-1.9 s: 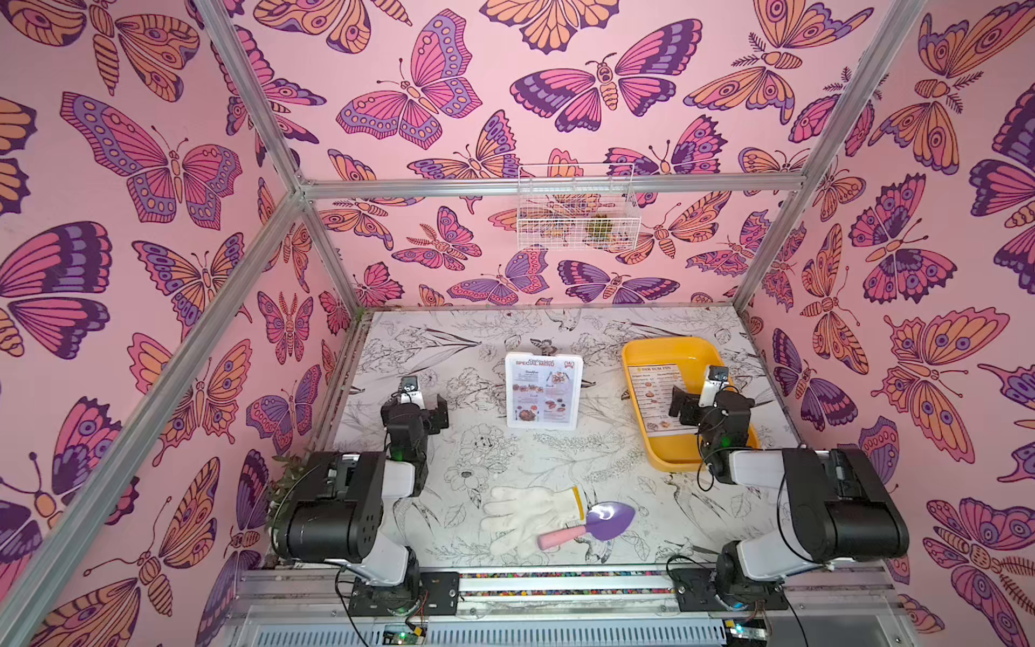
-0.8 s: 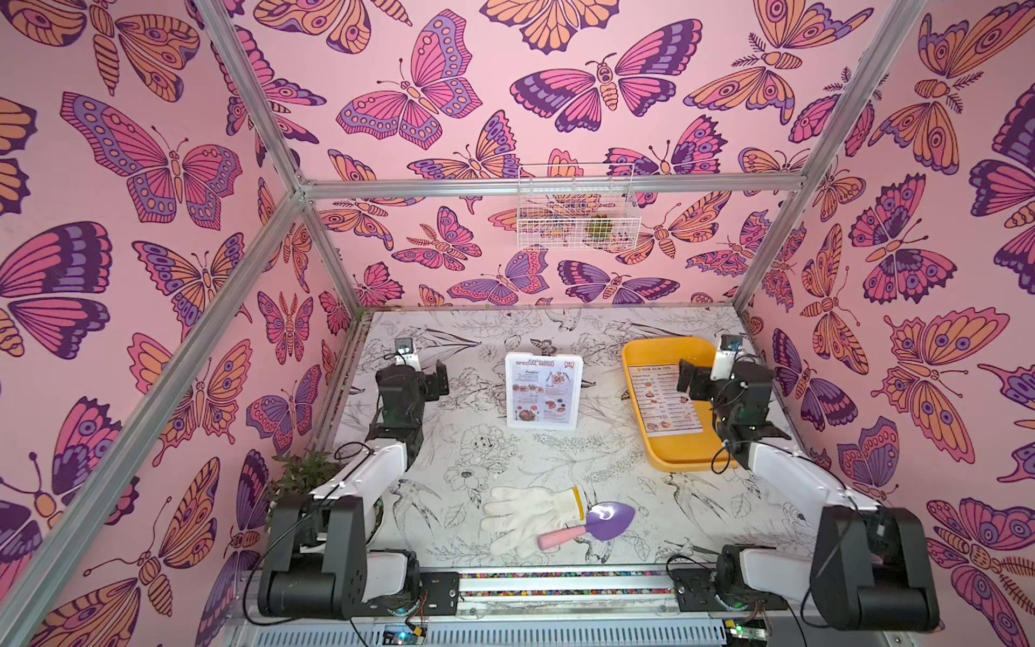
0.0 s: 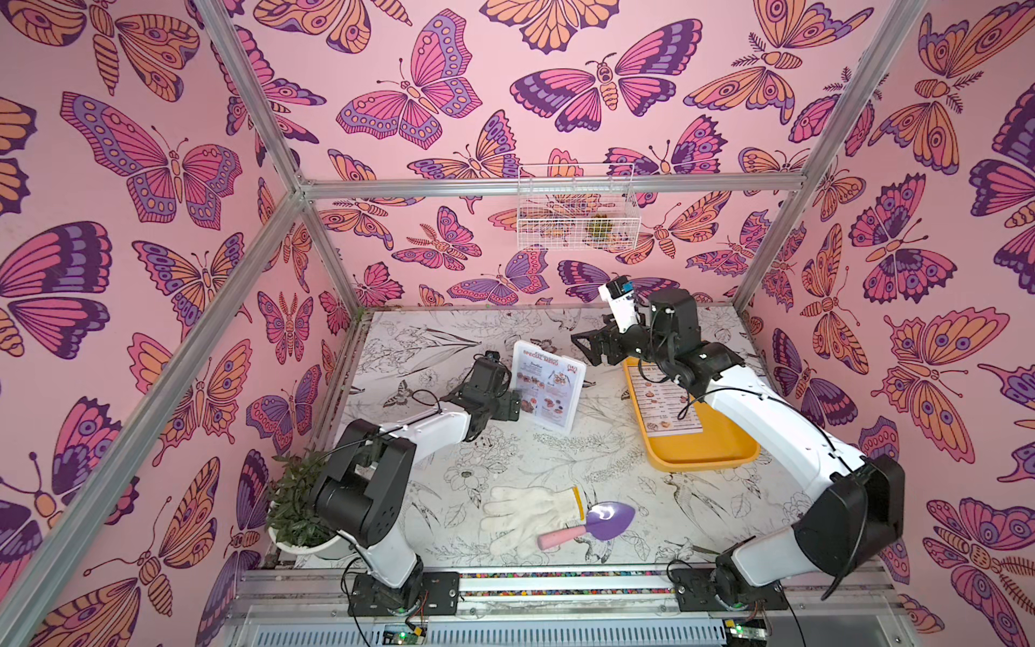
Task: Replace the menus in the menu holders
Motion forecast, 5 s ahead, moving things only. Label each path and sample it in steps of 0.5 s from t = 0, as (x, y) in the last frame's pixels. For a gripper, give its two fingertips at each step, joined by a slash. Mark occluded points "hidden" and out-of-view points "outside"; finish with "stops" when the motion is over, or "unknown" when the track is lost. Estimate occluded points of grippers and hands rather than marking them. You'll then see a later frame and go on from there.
lilac menu with food photos: (545, 387) (550, 384) (551, 383) (551, 383) (551, 383) (551, 384) (551, 386) (551, 387) (554, 380) (571, 340) (533, 374)
robot's left gripper: (477, 395)/(514, 400) (487, 388)/(523, 393) (470, 380)/(509, 383) (464, 379)/(504, 383) (462, 377)/(502, 381) (461, 375)/(501, 379) (460, 375)/(500, 379) (460, 375)/(500, 379) (459, 375)/(499, 379) (455, 365)/(496, 369) (391, 351)/(435, 344)
robot's right gripper: (572, 337)/(602, 320) (556, 346)/(572, 341) (558, 342)/(566, 340) (554, 347)/(559, 346) (553, 349)/(556, 348) (554, 350)/(554, 350) (554, 351)/(554, 351) (553, 352)/(554, 352) (554, 349)/(554, 349) (573, 313)/(573, 313) (526, 356)/(526, 356)

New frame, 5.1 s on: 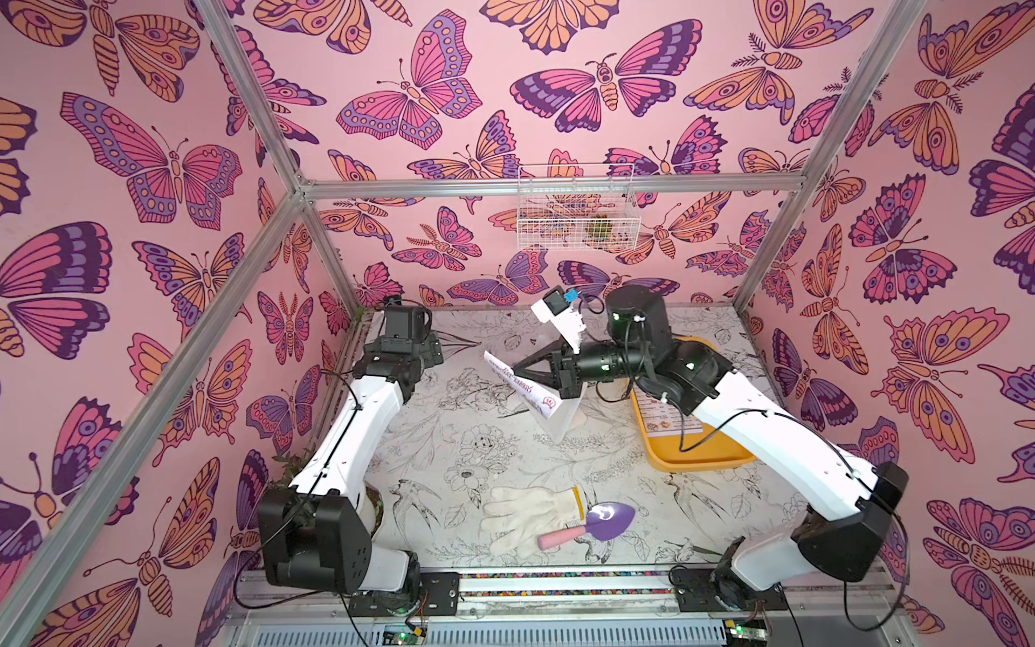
lilac menu with food photos: (522, 385) (490, 427) (483, 433) stops
robot's left gripper: (382, 353)/(426, 345) (374, 363)/(419, 354) (371, 367)/(416, 356) (420, 391)/(465, 390) (551, 461)/(594, 479) (627, 431)/(669, 447) (621, 410)/(658, 423) (625, 395)/(662, 406) (618, 389)/(648, 394) (625, 383)/(640, 385) (632, 385)/(634, 385)
robot's right gripper: (514, 368)/(514, 368) (489, 383)/(489, 383) (468, 392)/(470, 386) (498, 379)/(515, 355) (641, 408)/(677, 408) (670, 389)/(708, 402) (664, 384)/(697, 400) (649, 374)/(673, 394) (645, 378)/(666, 399) stops

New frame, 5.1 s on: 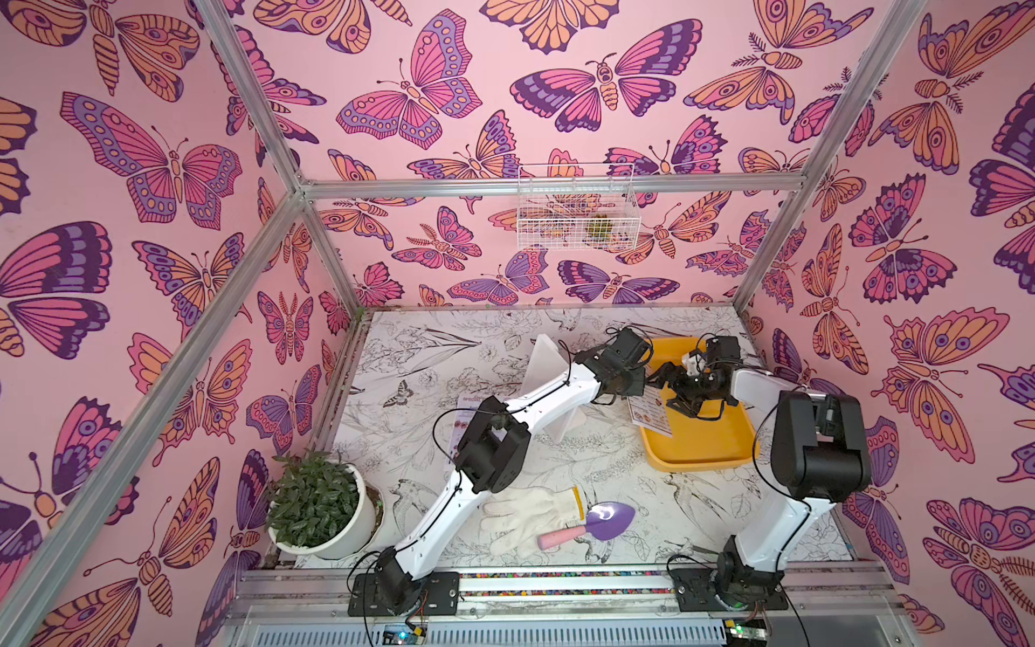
white dim sum menu: (647, 400) (643, 382) (640, 343) (637, 343) (637, 337) (636, 333) (639, 332) (642, 330) (642, 332) (644, 336) (636, 348)
robot's left gripper: (633, 384)/(635, 384) (647, 366)/(648, 366) (650, 336)/(651, 337) (648, 336)/(649, 336) (638, 327)/(638, 327) (626, 324)/(626, 324) (630, 327)/(630, 327) (628, 323)/(629, 323) (626, 323)/(626, 323) (619, 325)/(623, 327) (568, 322)/(600, 330)
robot's right gripper: (646, 382)/(667, 403) (674, 363)/(691, 384) (675, 347)/(679, 358) (656, 347)/(656, 354) (656, 344)/(653, 348) (658, 351)/(656, 353) (648, 356)/(649, 359) (650, 348)/(650, 349) (652, 346)/(652, 347) (654, 347)/(654, 347) (646, 339)/(646, 339)

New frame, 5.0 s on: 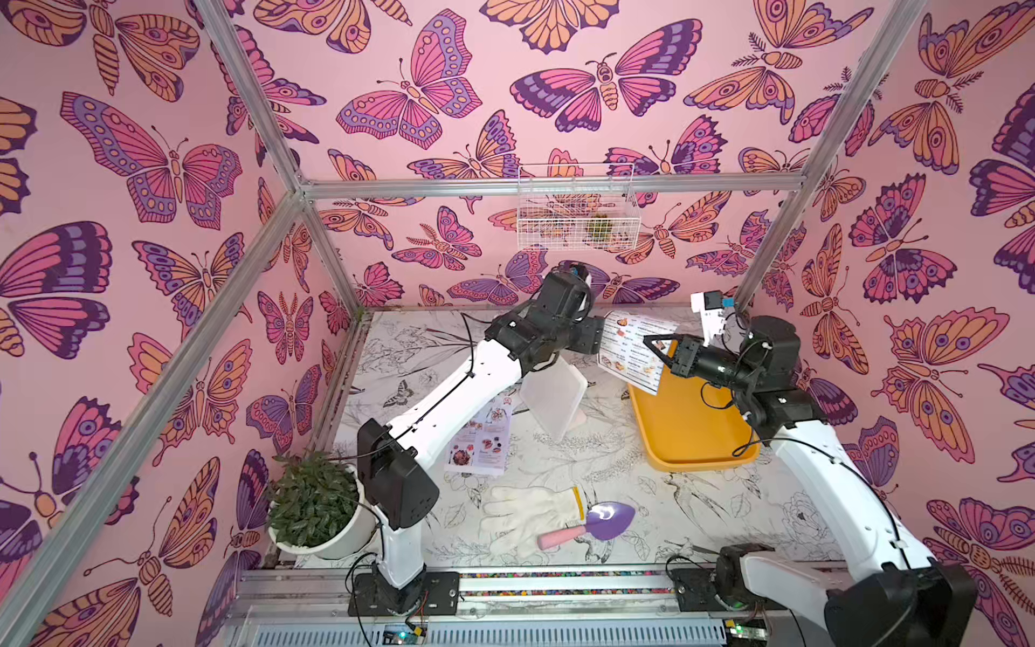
white dim sum menu: (636, 348) (616, 330) (615, 323) (605, 322) (600, 322) (598, 325) (595, 326) (592, 332) (590, 332) (589, 339) (586, 346)
robot's left gripper: (568, 322)/(600, 330) (500, 370)/(528, 371) (528, 357)/(553, 358) (520, 364)/(545, 365) (515, 362)/(540, 362) (515, 362)/(540, 362) (517, 365)/(541, 366) (534, 393)/(558, 396) (535, 393)/(559, 395) stops
robot's right gripper: (646, 339)/(646, 339) (621, 330)/(621, 330) (618, 323)/(618, 323) (600, 311)/(600, 311) (598, 311)/(598, 311) (597, 315)/(597, 315) (592, 320)/(592, 320) (588, 320)/(588, 320) (586, 322)/(586, 322) (584, 322)/(584, 322) (592, 332)/(592, 332)

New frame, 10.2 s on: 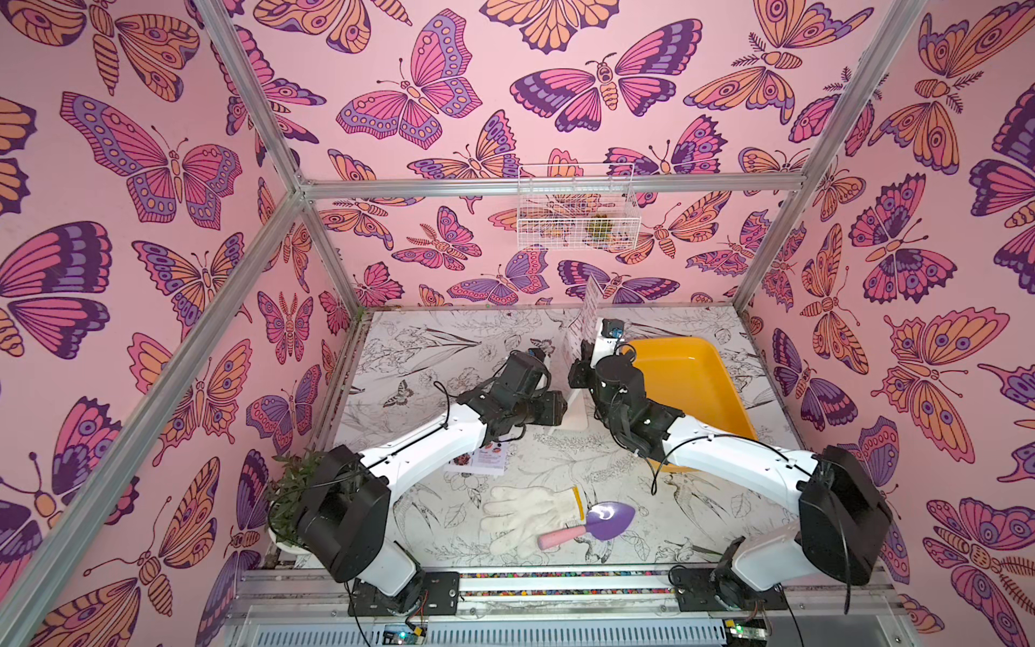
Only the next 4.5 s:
robot's right gripper: (583, 341)/(583, 341) (584, 345)/(584, 345) (581, 348)/(583, 348) (577, 344)/(598, 343) (588, 335)/(608, 337) (597, 323)/(617, 327) (612, 312)/(627, 318) (620, 311)/(620, 311) (615, 315)/(615, 315) (612, 318)/(612, 318)

